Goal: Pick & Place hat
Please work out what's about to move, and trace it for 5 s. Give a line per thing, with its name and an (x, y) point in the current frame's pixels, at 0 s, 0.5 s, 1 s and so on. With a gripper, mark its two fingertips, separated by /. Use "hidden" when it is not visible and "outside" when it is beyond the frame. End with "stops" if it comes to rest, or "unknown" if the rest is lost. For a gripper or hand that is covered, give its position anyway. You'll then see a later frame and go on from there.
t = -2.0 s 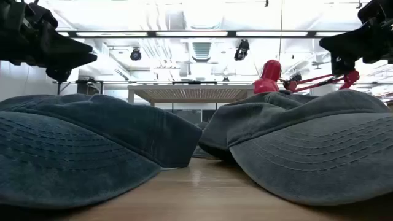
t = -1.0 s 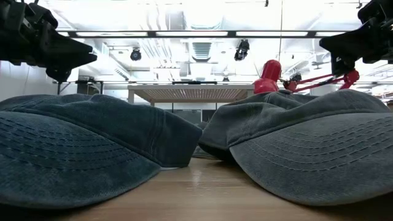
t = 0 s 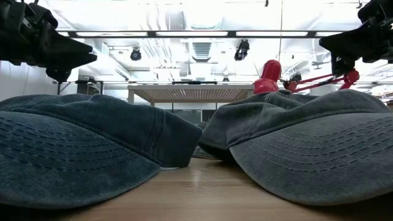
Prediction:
gray baseball cap: hidden hidden hidden hidden hidden hidden hidden hidden (344, 68) (287, 16) (228, 10)
robot's left gripper: (93, 60)/(89, 53) (93, 60)/(89, 53) (93, 57)/(89, 50) (94, 56)/(89, 49) (94, 56)/(90, 48) stops
robot's right gripper: (320, 43)/(320, 43) (321, 21)/(321, 21) (320, 27)/(320, 27) (355, 60)/(356, 62) (350, 73)/(365, 80) (337, 106)/(369, 109) (331, 136)/(362, 132) (348, 145)/(360, 142) (336, 88)/(336, 88) outside (228, 1)/(228, 1)

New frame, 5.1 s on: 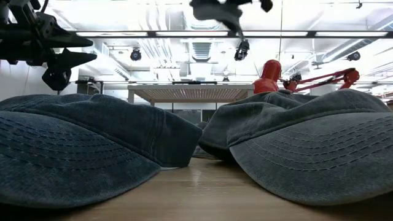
gray baseball cap: (217, 11) (221, 45) (224, 73) (225, 74) (225, 75) (224, 76) (220, 77) stops
robot's right gripper: (225, 11)/(225, 11) (224, 55)/(224, 55) (228, 69)/(228, 69) (228, 69)/(228, 69) (227, 69)/(230, 70) (224, 69)/(230, 70) (223, 68)/(229, 69) (221, 63)/(226, 64) (243, 51)/(246, 52) (254, 24)/(257, 29) outside/(284, 17)

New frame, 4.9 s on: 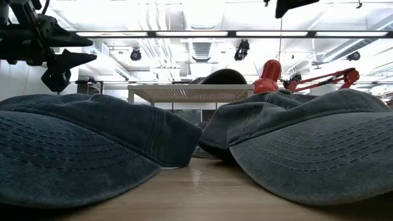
gray baseball cap: (309, 144) (309, 144) (309, 144) (309, 144) (307, 144) (304, 144) (304, 133) (301, 83) (276, 31) (238, 27) (229, 28)
robot's right gripper: (268, 4)/(278, 18) outside/(310, 17) (324, 4)/(346, 36) (321, 75)/(355, 88) (291, 93)/(341, 100) (290, 144)/(340, 140) (309, 142)/(324, 141) (316, 65)/(317, 65) outside (233, 4)/(234, 5) (232, 20)/(232, 20)

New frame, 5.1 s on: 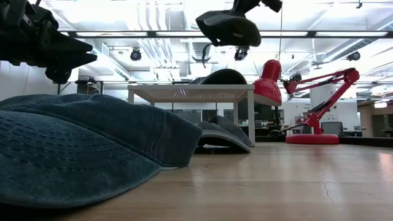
gray baseball cap: (229, 29) (221, 52) (219, 61) (220, 65) (220, 67) stops
robot's right gripper: (232, 21)/(232, 21) (223, 43)/(223, 43) (220, 58)/(221, 58) (222, 61)/(222, 61) (222, 64)/(224, 64) (219, 64)/(226, 65) (218, 58)/(222, 59) (216, 40)/(218, 41) (222, 20)/(224, 22) (229, 19)/(240, 28) (210, 48)/(233, 63)

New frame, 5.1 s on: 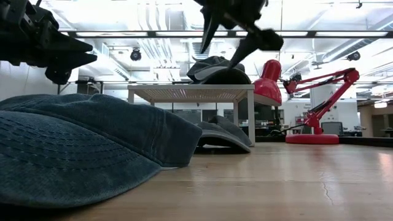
gray baseball cap: (215, 136) (215, 136) (215, 136) (214, 136) (217, 136) (229, 135) (239, 122) (241, 68) (208, 22) (208, 17) (218, 21)
robot's right gripper: (203, 53)/(227, 69) (201, 72)/(224, 86) (196, 91)/(217, 102) (195, 113)/(215, 120) (184, 148)/(206, 153) (221, 151)/(229, 151) (238, 127)/(238, 127) (237, 59)/(237, 59) (212, 1)/(212, 1) outside outside

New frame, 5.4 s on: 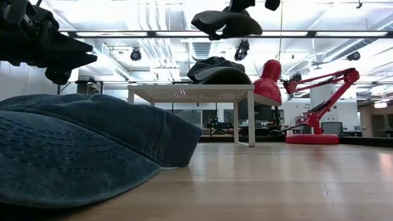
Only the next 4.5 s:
gray baseball cap: (226, 24) (225, 42) (223, 50) (223, 55) (223, 58) stops
robot's right gripper: (230, 14)/(230, 14) (227, 33)/(227, 33) (226, 46)/(226, 46) (225, 50)/(228, 50) (222, 51)/(229, 52) (222, 43)/(233, 45) (220, 34)/(227, 36) (219, 50)/(222, 50) (221, 32)/(223, 33) (231, 25)/(232, 25)

